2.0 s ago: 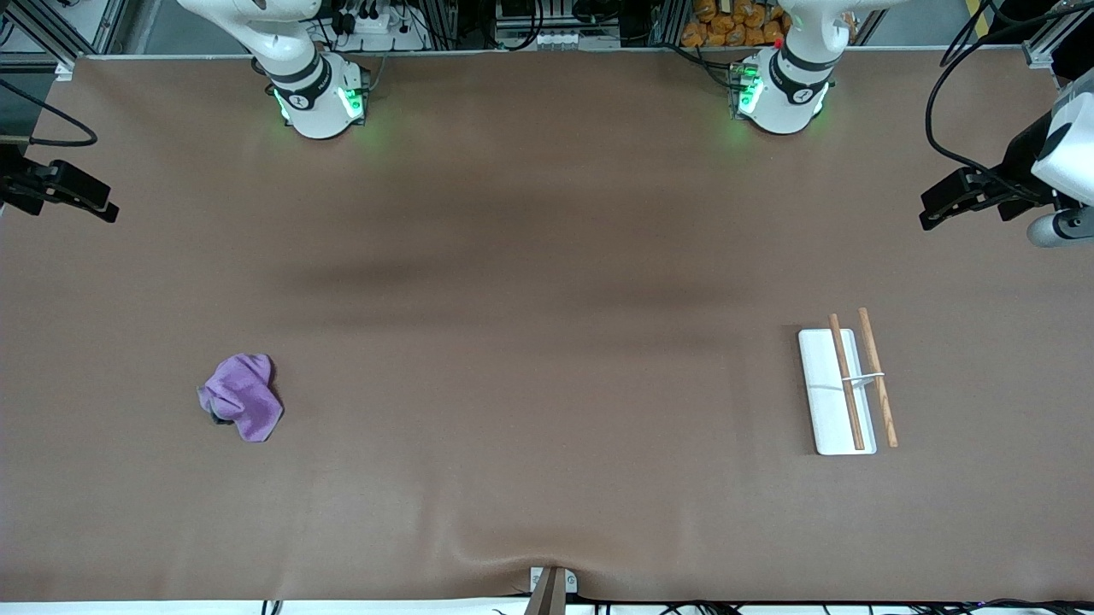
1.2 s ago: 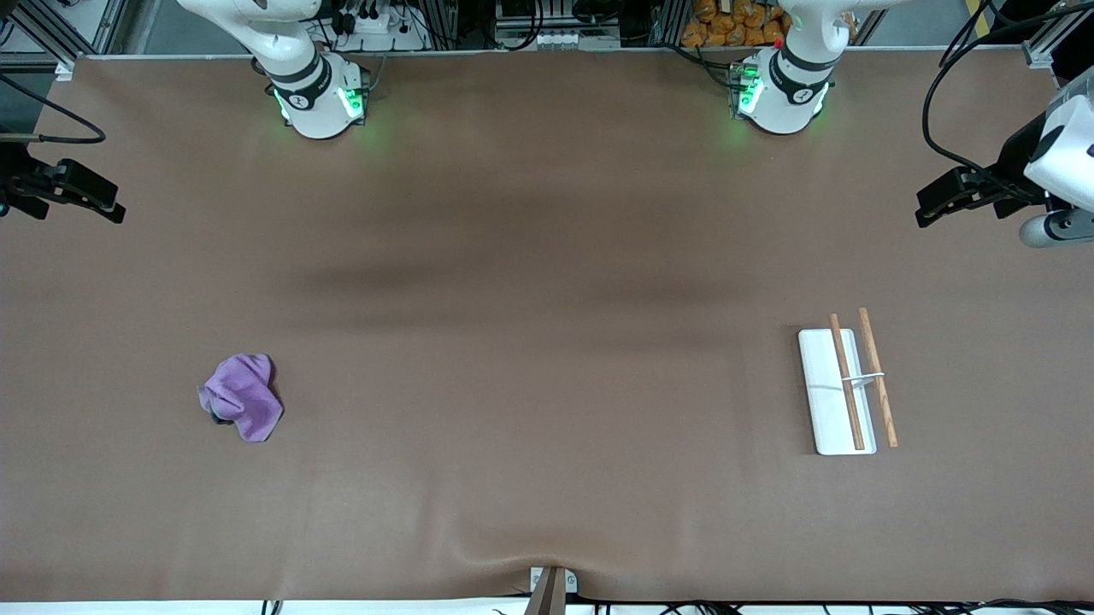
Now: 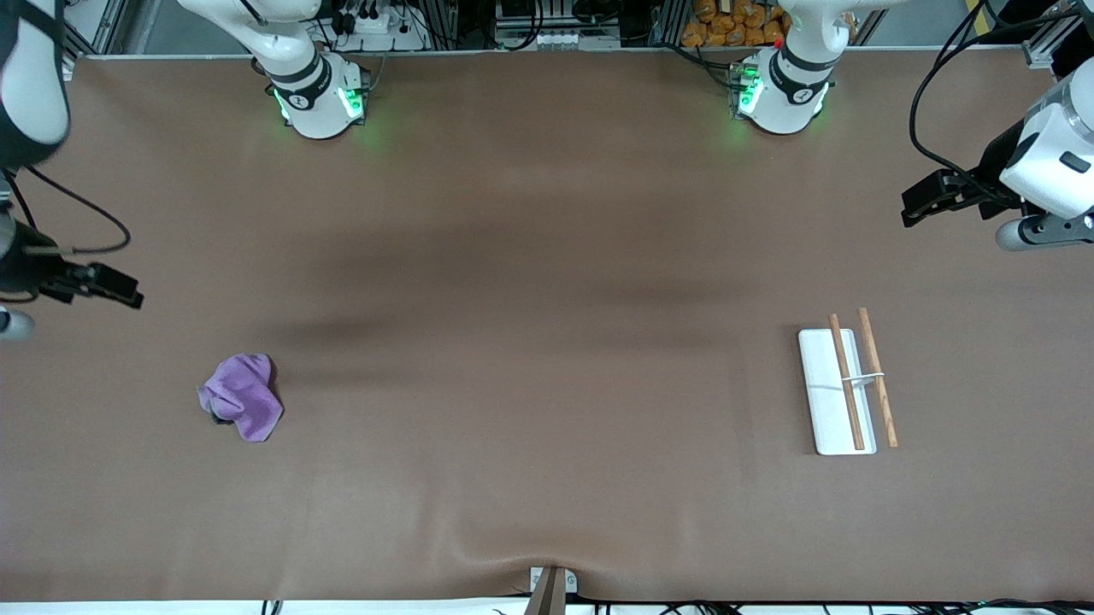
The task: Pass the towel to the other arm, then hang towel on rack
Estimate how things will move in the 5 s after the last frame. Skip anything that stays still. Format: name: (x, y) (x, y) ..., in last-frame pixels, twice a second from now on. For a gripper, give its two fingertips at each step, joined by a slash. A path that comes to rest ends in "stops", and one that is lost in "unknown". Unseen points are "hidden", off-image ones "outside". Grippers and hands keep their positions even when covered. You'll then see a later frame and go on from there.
purple towel: (243, 396) (243, 396) (243, 396) (243, 396) (243, 396) (244, 396) (269, 398) (295, 400) (329, 401) (418, 399) (514, 371)
robot's left gripper: (907, 221)/(978, 214) (906, 225)/(976, 217) (902, 228)/(972, 221) (902, 229)/(971, 221) (899, 230)/(968, 223) (897, 231)/(965, 224) (897, 232)/(965, 224) (899, 236)/(967, 229) (885, 270)/(948, 262) (832, 309)/(886, 287) (768, 330)/(803, 292)
robot's right gripper: (76, 300)/(139, 305) (122, 374)/(179, 377) (180, 401)/(230, 407) (217, 388)/(258, 406) (222, 391)/(259, 408) (240, 399)/(247, 402) (230, 402)/(231, 402) (232, 379)/(233, 379) (300, 381)/(301, 381) (382, 383)/(383, 382) (522, 343)/(522, 342)

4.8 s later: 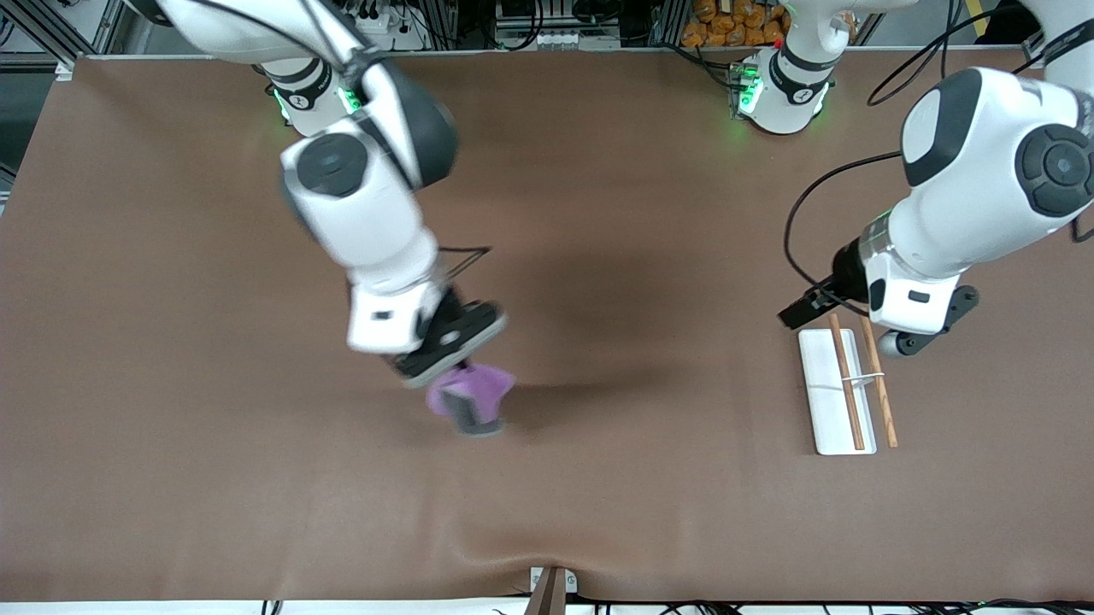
purple towel: (472, 398) (577, 331) (587, 340) (590, 338) (592, 334) (592, 334) (590, 335) (593, 335) (595, 336) (664, 349) (735, 361)
robot's left gripper: (784, 320)/(827, 288) (749, 343)/(775, 299) (700, 359)/(714, 308) (643, 370)/(654, 318) (620, 365)/(632, 316) (614, 360)/(627, 315) (606, 348)/(617, 317) (617, 343)/(623, 327) (626, 339)/(627, 338) (729, 339)/(730, 338) (779, 346)/(780, 346)
robot's right gripper: (466, 369)/(467, 368) (578, 307)/(578, 306) (590, 311)/(591, 310) (596, 308)/(596, 307) (596, 307)/(596, 307) (595, 307)/(596, 307) (595, 308)/(596, 307) (595, 308)/(596, 307) (595, 309)/(595, 308) (584, 323)/(601, 304) (518, 361)/(563, 321)

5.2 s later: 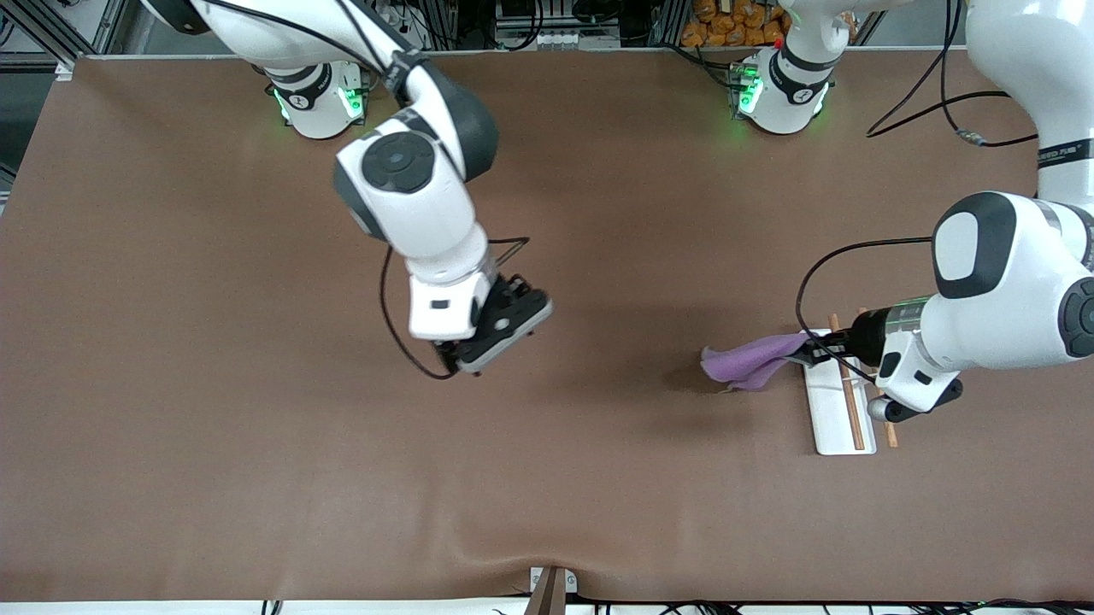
purple towel: (752, 362) (834, 360) (862, 364) (856, 366) stops
robot's left gripper: (805, 347)/(806, 347) (885, 354)/(887, 354) (953, 348)/(954, 348) (951, 347)/(953, 347) (948, 342)/(976, 348) (966, 334)/(1012, 341) (947, 316)/(1004, 315) (972, 306)/(1044, 305) (954, 259)/(1030, 252) (937, 239)/(1012, 233) (934, 210)/(1009, 204)
robot's right gripper: (475, 370)/(523, 333) (293, 369)/(354, 343) (114, 311)/(187, 302) (50, 223)/(126, 220) (40, 207)/(111, 205) (27, 205)/(100, 206) (31, 213)/(103, 214) (20, 234)/(95, 232) (16, 232)/(92, 230) (14, 233)/(89, 233) (2, 231)/(79, 232)

